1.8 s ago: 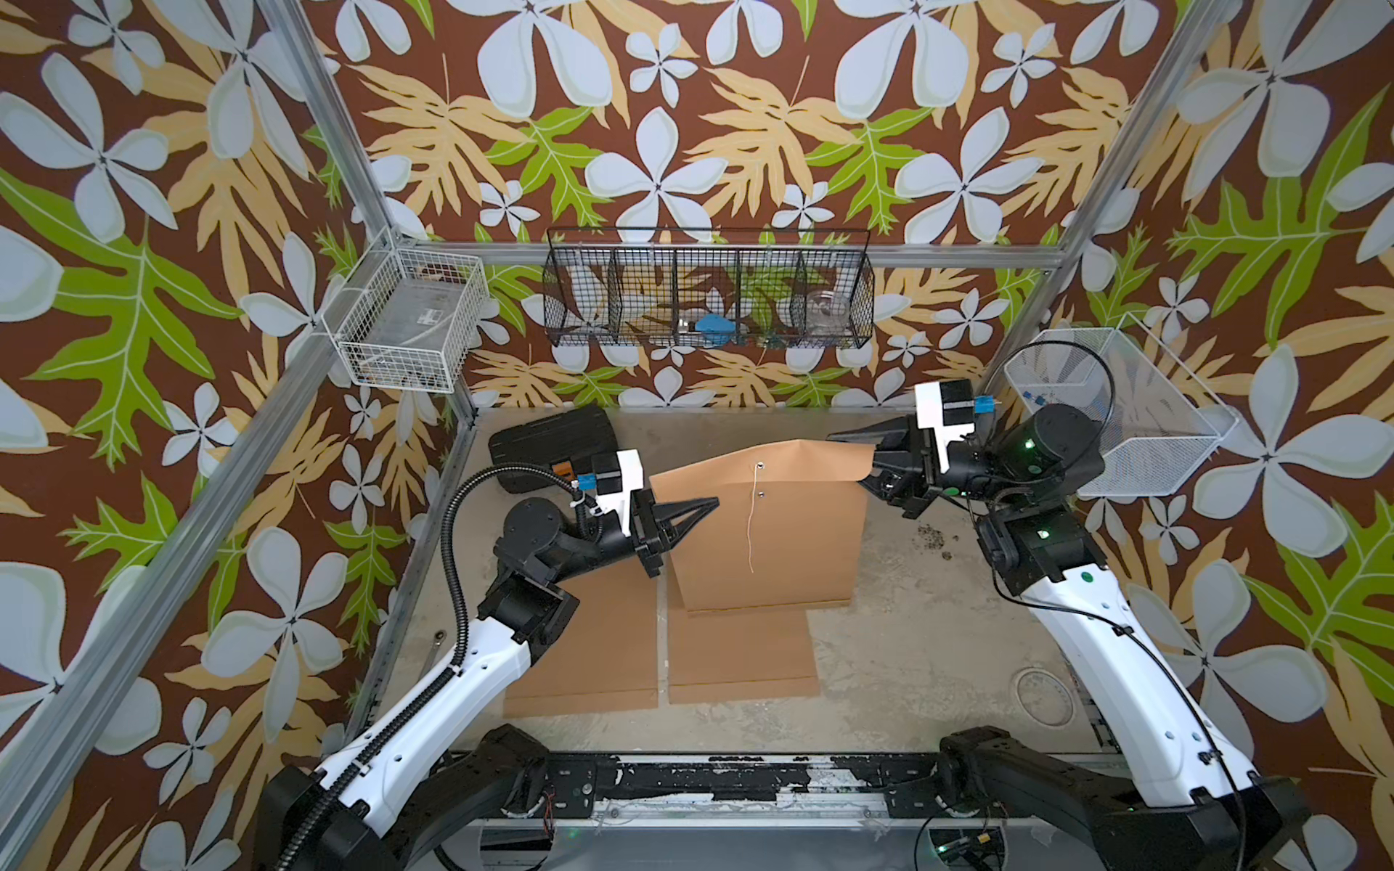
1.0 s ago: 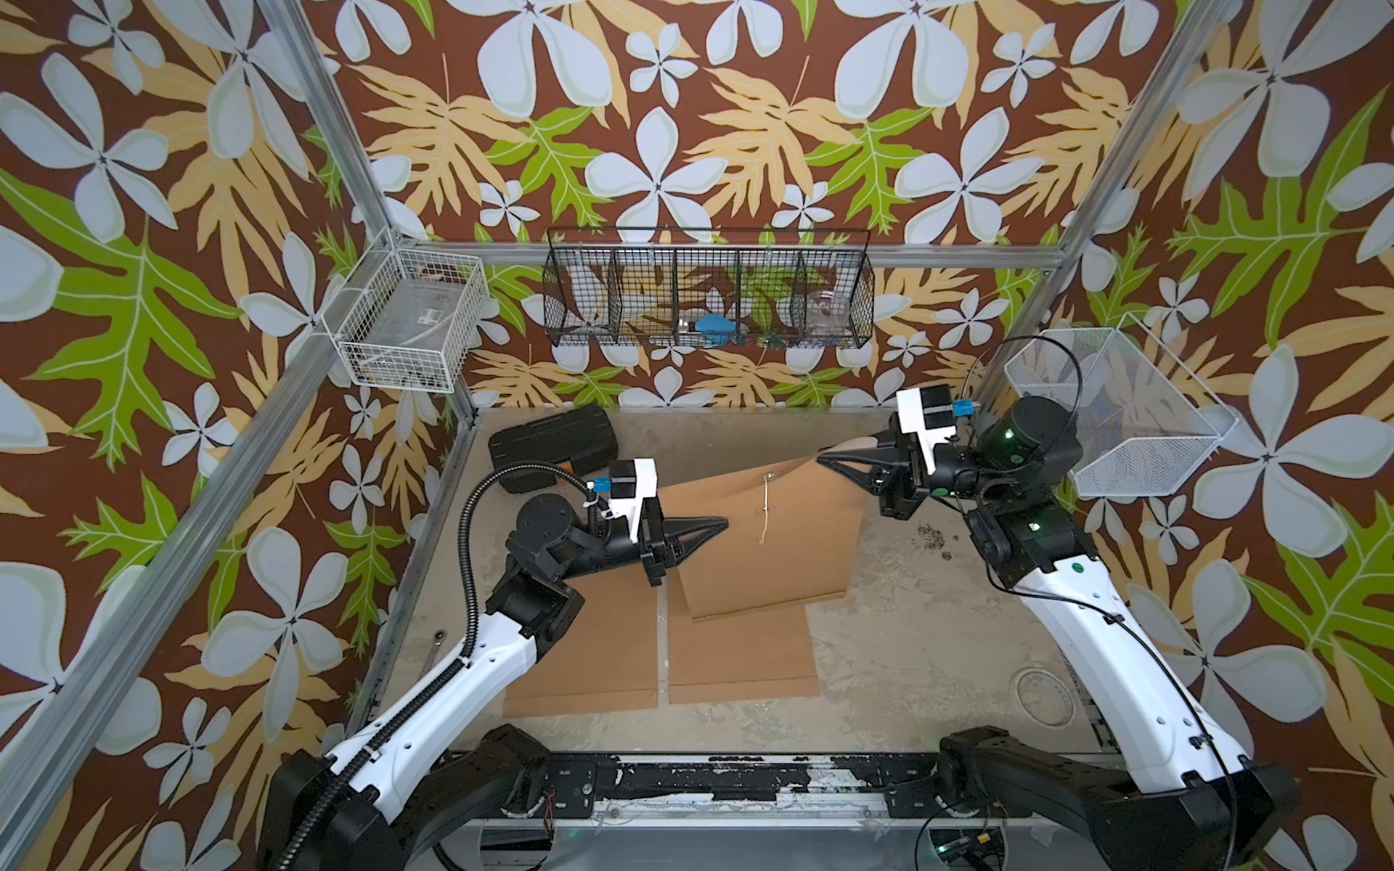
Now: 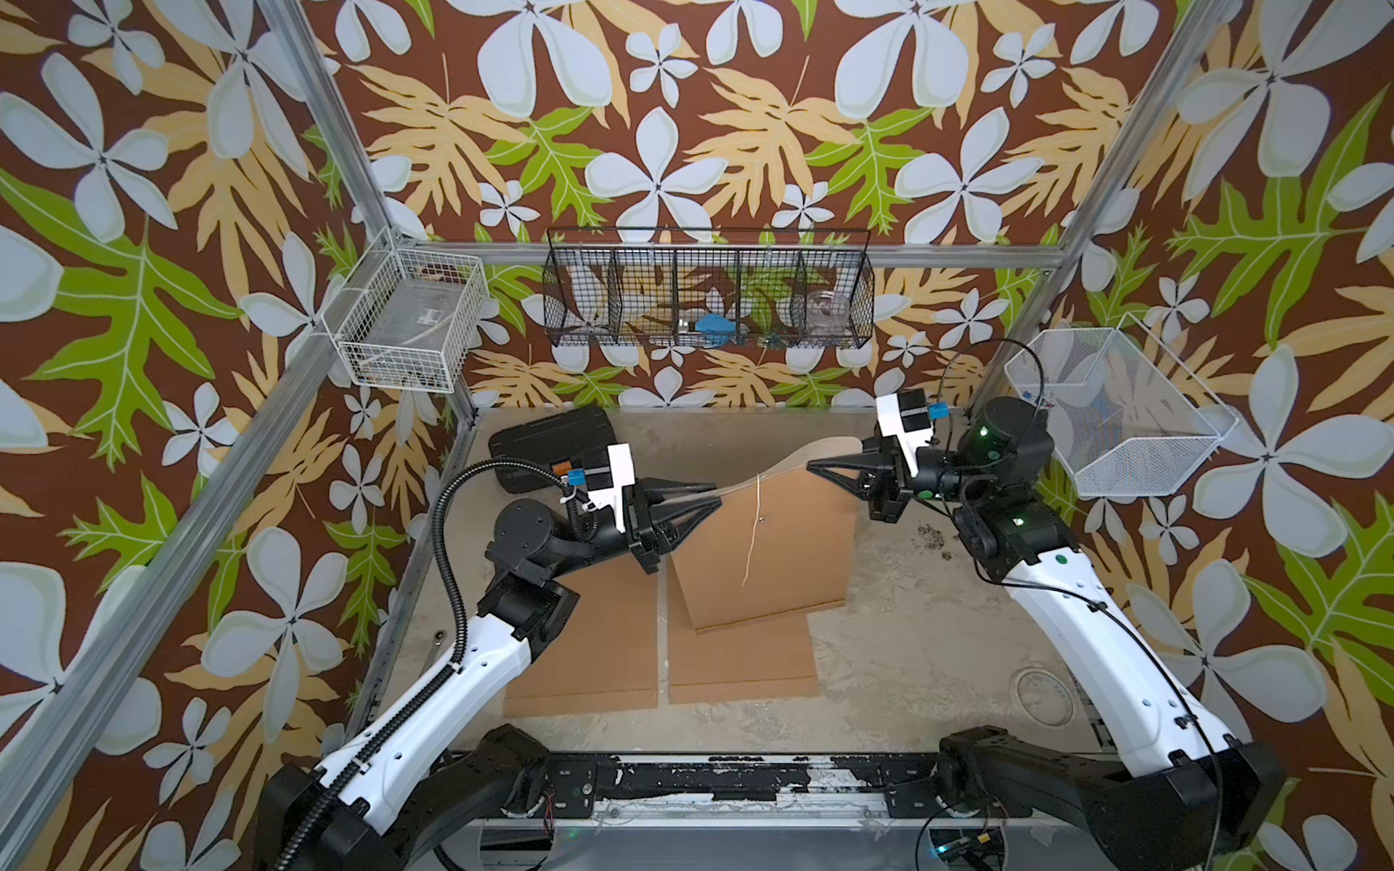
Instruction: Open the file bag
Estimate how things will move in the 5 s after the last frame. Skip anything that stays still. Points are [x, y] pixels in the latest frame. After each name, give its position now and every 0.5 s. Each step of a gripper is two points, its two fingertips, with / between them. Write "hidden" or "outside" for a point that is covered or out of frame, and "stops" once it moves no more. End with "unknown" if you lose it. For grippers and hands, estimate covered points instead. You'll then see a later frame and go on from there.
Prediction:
brown paper file bag: [762, 540] [761, 532] [767, 514] [776, 496] [811, 484] [842, 504] [870, 546] [886, 573] [885, 579] stops
robot's left gripper: [715, 488]/[719, 500] [712, 482]/[713, 484] [709, 454]/[710, 457] [699, 444]/[700, 446] [670, 423]/[689, 441] [643, 441]/[666, 454] [631, 451]/[656, 463] [640, 449]/[665, 459] [650, 452]/[674, 462] stops
robot's right gripper: [808, 464]/[808, 463] [810, 481]/[810, 468] [802, 496]/[804, 469] [805, 481]/[805, 479] [835, 453]/[835, 453] [855, 456]/[856, 456] [891, 480]/[891, 480] [893, 527]/[893, 527] [909, 537]/[909, 537] [917, 547]/[917, 547] [922, 548]/[938, 543]

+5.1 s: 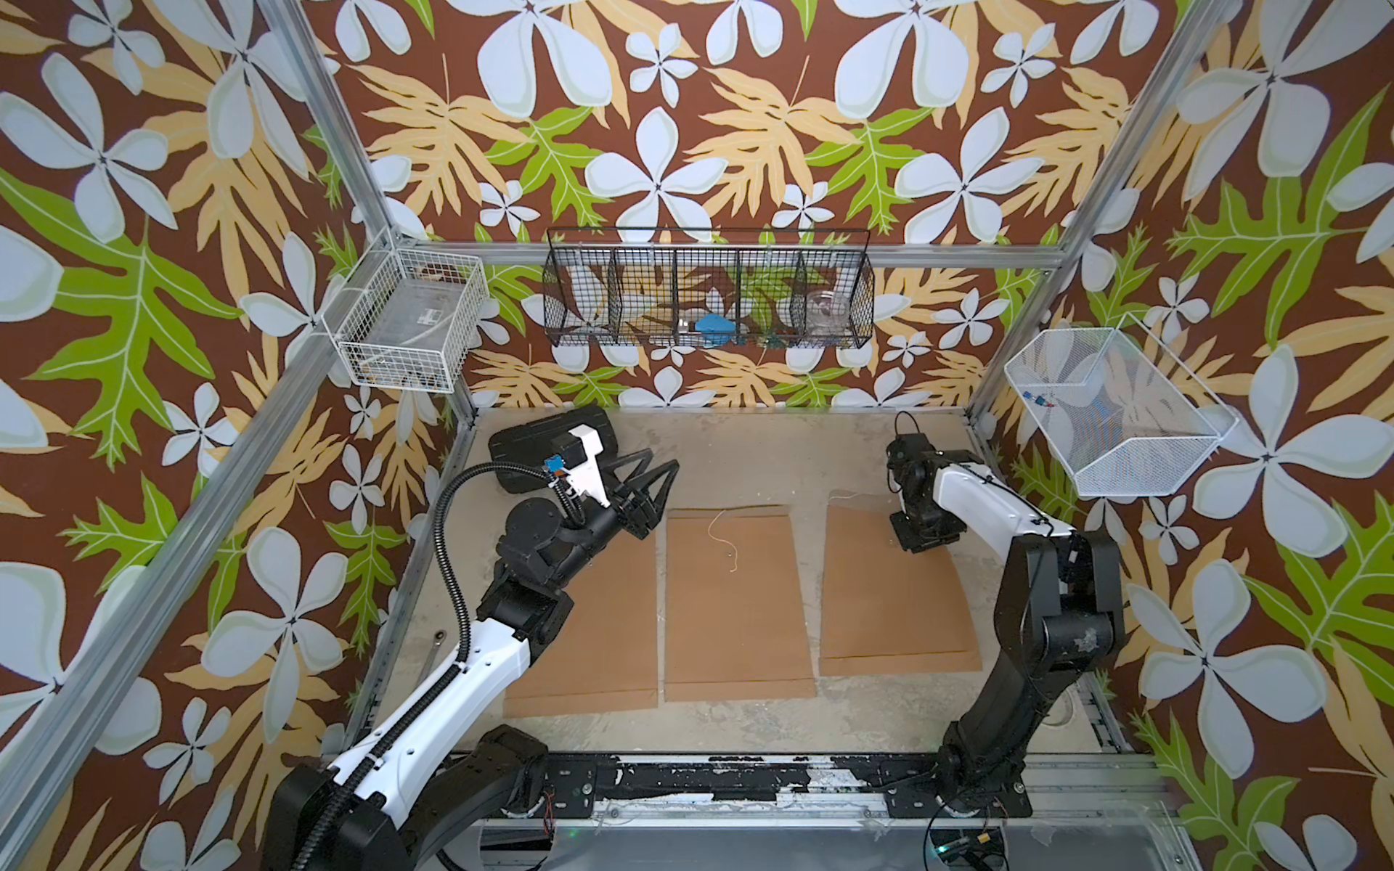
robot's left gripper: [651, 452]/[675, 463] [651, 452]/[675, 463] [650, 452]/[675, 463] [646, 452]/[676, 463] [608, 486]/[655, 486] [552, 526]/[608, 515] [513, 527]/[572, 518] [523, 545]/[579, 539] stops
robot's right gripper: [923, 548]/[941, 543] [928, 546]/[954, 537] [937, 538]/[966, 529] [909, 530]/[913, 529] [884, 533]/[897, 533] [873, 529]/[911, 532] [888, 520]/[943, 530] [901, 516]/[959, 527] [906, 515]/[964, 526] [899, 523]/[956, 533] [892, 521]/[948, 528]

